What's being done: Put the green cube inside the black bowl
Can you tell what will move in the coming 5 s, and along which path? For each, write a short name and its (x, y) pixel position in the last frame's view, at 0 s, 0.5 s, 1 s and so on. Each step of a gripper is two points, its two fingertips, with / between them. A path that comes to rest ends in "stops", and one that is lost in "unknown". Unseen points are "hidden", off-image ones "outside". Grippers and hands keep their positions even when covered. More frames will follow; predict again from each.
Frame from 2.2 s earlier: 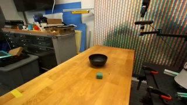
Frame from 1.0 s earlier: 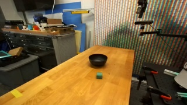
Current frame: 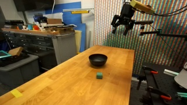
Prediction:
gripper: (124, 35)/(114, 34) (121, 44)/(109, 44) (114, 50)/(102, 50) (107, 56)/(95, 55) (101, 61)/(89, 59) (102, 66)/(91, 65) (106, 69)/(94, 69) (109, 70)/(97, 72) (109, 71)/(98, 72) (109, 71)/(97, 73) (106, 74)/(94, 75)

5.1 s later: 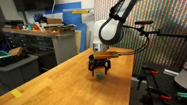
green cube: (99, 76) (98, 76) (96, 76) (97, 66) (97, 56) (98, 48) (96, 50) (95, 56) (95, 59) (95, 62) (95, 62)
gripper: (105, 74)/(94, 76) (100, 77)/(93, 78) (99, 77)/(93, 78) (100, 72)/(94, 72) (100, 58)/(95, 57) (100, 50)/(95, 49) (99, 53)/(94, 52) (97, 58)/(93, 57) (98, 61)/(93, 60) (100, 59)/(91, 58) (103, 55)/(94, 55)

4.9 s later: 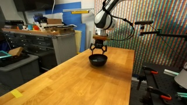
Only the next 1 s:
gripper: (102, 56)/(93, 55) (110, 51)/(101, 52) (114, 46)/(106, 49)

